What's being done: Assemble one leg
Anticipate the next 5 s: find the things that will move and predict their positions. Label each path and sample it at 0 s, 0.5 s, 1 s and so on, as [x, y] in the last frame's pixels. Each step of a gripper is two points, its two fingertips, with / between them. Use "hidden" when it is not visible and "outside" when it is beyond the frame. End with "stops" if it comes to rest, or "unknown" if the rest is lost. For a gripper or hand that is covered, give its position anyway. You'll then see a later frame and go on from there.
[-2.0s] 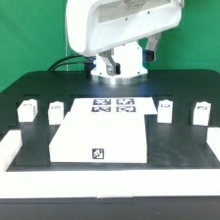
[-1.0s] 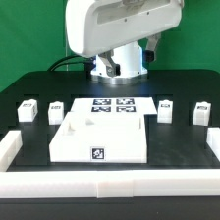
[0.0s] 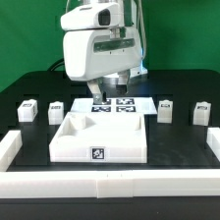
white square tabletop: [101, 136] [101, 136] [101, 136] [101, 136] [101, 136] [101, 136] [101, 136] [117, 138] [135, 141] [154, 144] [170, 147]
gripper: [101, 102]/[119, 95] [114, 108]/[121, 100] [111, 109]/[117, 101] [111, 120]/[112, 110] [113, 128]/[114, 116] [113, 124]/[113, 120] [113, 123]/[113, 122] [120, 123]/[120, 122] [159, 127]/[158, 125] [166, 128]/[165, 127] [171, 132]/[171, 131]

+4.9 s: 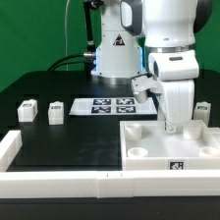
gripper: [171, 131]/[170, 130] [172, 134]/[171, 132] [173, 137]/[169, 129] [175, 141]/[168, 126] [170, 126]/[165, 114] [166, 121]/[167, 110] [161, 121]/[181, 113] [184, 115]/[216, 112] [186, 114]/[218, 113] [181, 113]/[213, 112] [179, 109]/[210, 111]

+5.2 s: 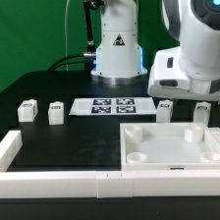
white table leg: [202, 113] [202, 113] [202, 113] [202, 113] [201, 109] [201, 101] [205, 95] [206, 95] [213, 86] [211, 92] [209, 97]
gripper: [181, 106]/[213, 108] [182, 106]/[214, 106] [182, 108]/[214, 110] [189, 110]/[215, 112] [195, 111]/[208, 112] [194, 110]/[208, 111] [198, 89]/[212, 90] [198, 97]/[213, 97] [203, 80]/outside [207, 86]/outside [199, 98]/[216, 95]

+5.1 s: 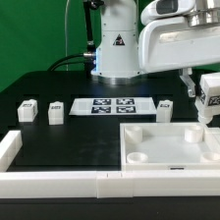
white table leg: [209, 98] [212, 110] [218, 122] [218, 125] [217, 127] [215, 129] [213, 133] [212, 134] stops
gripper: [200, 96]/[217, 94] [200, 102]/[218, 100] [213, 121]/outside [207, 120]/outside [200, 124]/[218, 122] [205, 127]/outside [203, 132]/outside [198, 133]/outside [191, 135]/outside [193, 120]/outside [193, 126]/outside

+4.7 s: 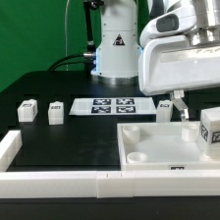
gripper: [194, 119]/outside [190, 130]/outside [190, 131]/outside [201, 130]/outside [202, 129]/outside [206, 126]/outside [210, 125]/outside [198, 123]/outside [190, 131]/outside [196, 133]/outside [203, 132]/outside

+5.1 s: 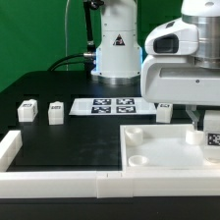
gripper: [205, 131]/outside [212, 128]/outside [217, 127]/outside [205, 125]/outside [201, 132]/outside [202, 137]/outside [210, 135]/outside [210, 133]/outside [211, 131]/outside [208, 129]/outside [201, 131]/outside

